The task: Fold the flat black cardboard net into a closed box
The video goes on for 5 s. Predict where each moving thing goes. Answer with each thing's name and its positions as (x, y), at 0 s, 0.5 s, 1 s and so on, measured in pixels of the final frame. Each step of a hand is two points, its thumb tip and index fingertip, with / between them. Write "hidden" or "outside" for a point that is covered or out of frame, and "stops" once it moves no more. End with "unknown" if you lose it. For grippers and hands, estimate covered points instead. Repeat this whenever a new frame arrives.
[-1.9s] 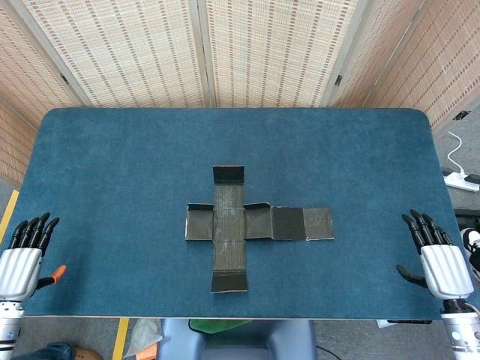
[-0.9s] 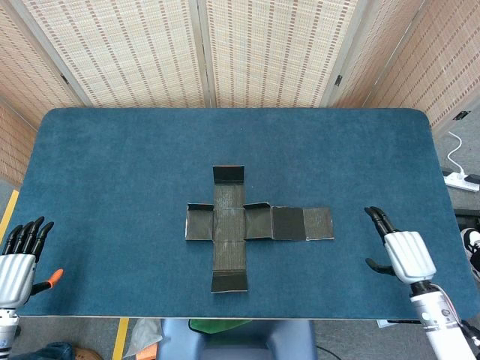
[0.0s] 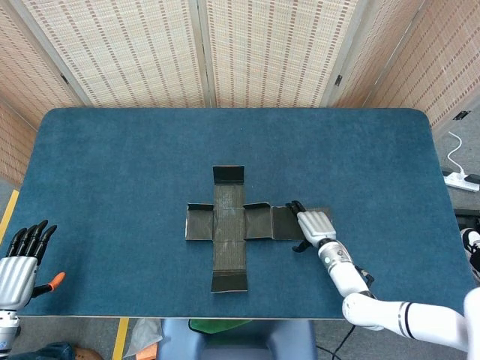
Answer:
black cardboard box net: (248, 226) (248, 226) (248, 226) (244, 229) (239, 231) (234, 232) (232, 233) (231, 235) (226, 235) (223, 236) (221, 236)
left robot hand: (64, 274)/(56, 226) (63, 274)/(55, 227) (64, 274)/(57, 227) (100, 239)/(101, 202) (135, 230)/(143, 191) (159, 235)/(169, 193) (173, 244)/(186, 198) (191, 246)/(195, 200) (197, 256)/(208, 210) (201, 264)/(211, 219) (202, 266)/(206, 223)
right robot hand: (293, 248)/(287, 204) (287, 243)/(279, 201) (285, 242)/(277, 203) (277, 242)/(268, 204) (271, 238)/(260, 203) (265, 237)/(254, 203) (261, 236)/(250, 203) (251, 236)/(240, 206) (231, 237)/(222, 215) (217, 237)/(209, 220) (216, 237)/(202, 217)

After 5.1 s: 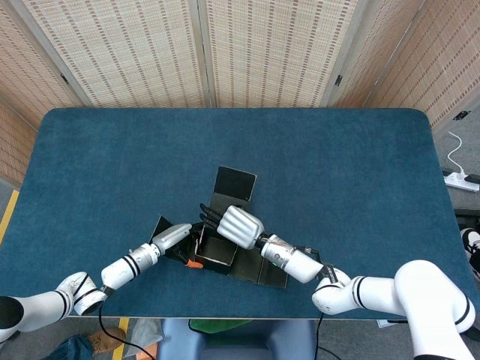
black cardboard box net: (221, 236) (211, 226) (205, 209) (203, 204) (200, 203) (200, 207) (210, 214) (212, 224) stops
left robot hand: (202, 266)/(205, 224) (195, 258)/(193, 219) (187, 244)/(179, 209) (190, 243)/(181, 208) (191, 248)/(187, 206) (192, 254)/(188, 211) (197, 262)/(198, 218) (199, 265)/(204, 221) (200, 266)/(203, 222) (200, 269)/(204, 223) (200, 272)/(205, 223)
right robot hand: (217, 237)/(200, 216) (235, 234)/(217, 203) (295, 223)/(284, 181) (261, 226)/(249, 178) (235, 223)/(221, 180) (220, 236)/(193, 208) (219, 251)/(197, 229) (221, 259)/(203, 241) (221, 262)/(205, 245) (221, 264)/(209, 250) (223, 266)/(211, 254)

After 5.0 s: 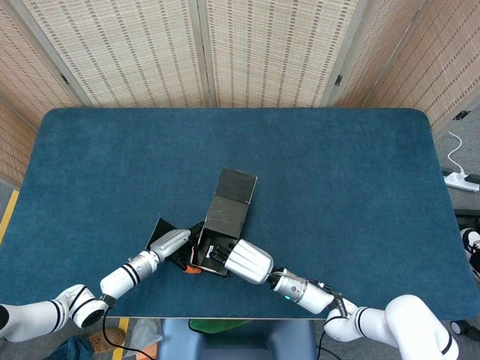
black cardboard box net: (213, 227) (213, 226) (214, 226) (216, 228) (222, 226) (225, 224) (223, 224) (223, 224) (214, 221) (208, 218) (206, 218)
left robot hand: (200, 272)/(205, 223) (201, 270)/(205, 226) (202, 269)/(205, 227) (202, 270)/(207, 228) (201, 267)/(208, 229) (203, 265)/(210, 218) (185, 254)/(187, 202) (179, 255)/(182, 203) (173, 251)/(175, 200) stops
right robot hand: (223, 266)/(211, 254) (223, 265)/(212, 253) (225, 267)/(216, 255) (224, 271)/(218, 260) (228, 270)/(221, 258) (235, 263)/(211, 244) (279, 263)/(251, 223) (280, 273)/(263, 227) (250, 253)/(244, 211) (246, 252)/(239, 208) (245, 262)/(240, 215)

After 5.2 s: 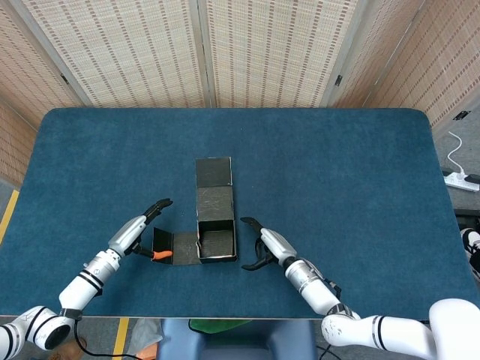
black cardboard box net: (206, 218) (205, 216) (200, 210) (211, 174) (215, 184) (219, 192) (219, 200) (214, 207) (210, 211) (209, 215) (211, 216)
left robot hand: (172, 253)/(173, 202) (170, 252)/(169, 200) (166, 250)/(163, 198) (169, 272)/(168, 258) (182, 258)/(191, 238) (181, 241)/(187, 223) (182, 235)/(190, 219) (185, 239)/(197, 224) (187, 244)/(198, 232) (191, 250)/(201, 239) (191, 253)/(203, 242)
right robot hand: (243, 267)/(241, 219) (228, 262)/(234, 218) (217, 254)/(227, 214) (219, 220)/(241, 185) (227, 229)/(250, 194) (227, 243)/(248, 206) (225, 254)/(242, 215) (221, 261)/(236, 219) (220, 265)/(232, 223) stops

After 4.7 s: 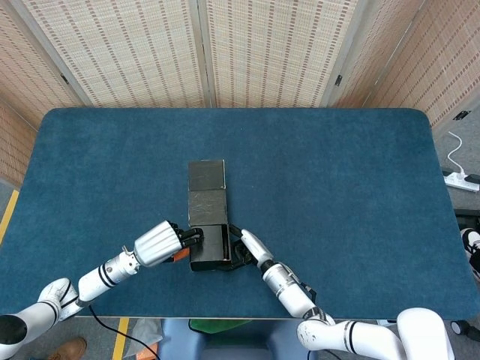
left robot hand: (191, 250)/(202, 239) (192, 255)/(203, 245) (193, 257)/(205, 248) (194, 258)/(204, 251) (193, 259)/(203, 253) (188, 249)/(203, 238) (180, 247)/(196, 223) (175, 250)/(187, 213) (172, 256)/(183, 213) (180, 260)/(189, 216) (192, 262)/(195, 219)
right robot hand: (219, 268)/(229, 227) (222, 266)/(232, 225) (221, 266)/(230, 225) (223, 270)/(229, 229) (221, 272)/(229, 230) (215, 264)/(227, 223) (217, 261)/(228, 220) (222, 273)/(230, 226) (233, 273)/(239, 224) (253, 257)/(253, 205) (261, 249)/(262, 201)

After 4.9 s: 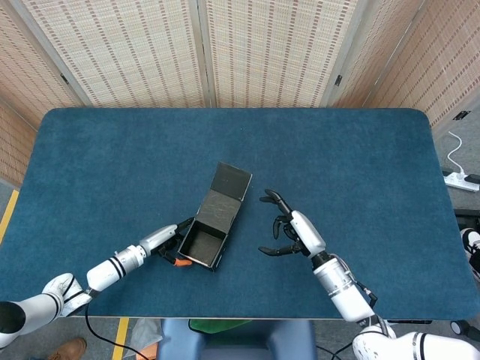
black cardboard box net: (215, 217) (213, 211) (213, 207) (210, 221) (202, 244) (199, 241) (197, 240) (198, 240) (198, 238) (199, 234) (198, 230)
left robot hand: (191, 263)/(195, 220) (193, 259)/(193, 217) (195, 258)/(192, 215) (192, 258)/(196, 213) (186, 255)/(200, 210) (183, 253)/(193, 207) (179, 254)/(186, 206) (168, 252)/(172, 203) (151, 244)/(153, 197) (149, 240)/(149, 194) (148, 239)/(148, 191)
right robot hand: (259, 248)/(260, 199) (268, 250)/(269, 212) (257, 239)/(260, 210) (220, 216)/(224, 188) (200, 221)/(200, 192) (201, 245)/(194, 208) (202, 254)/(188, 211) (202, 255)/(184, 219) (204, 253)/(185, 225) (205, 251)/(188, 230) (204, 249)/(190, 232)

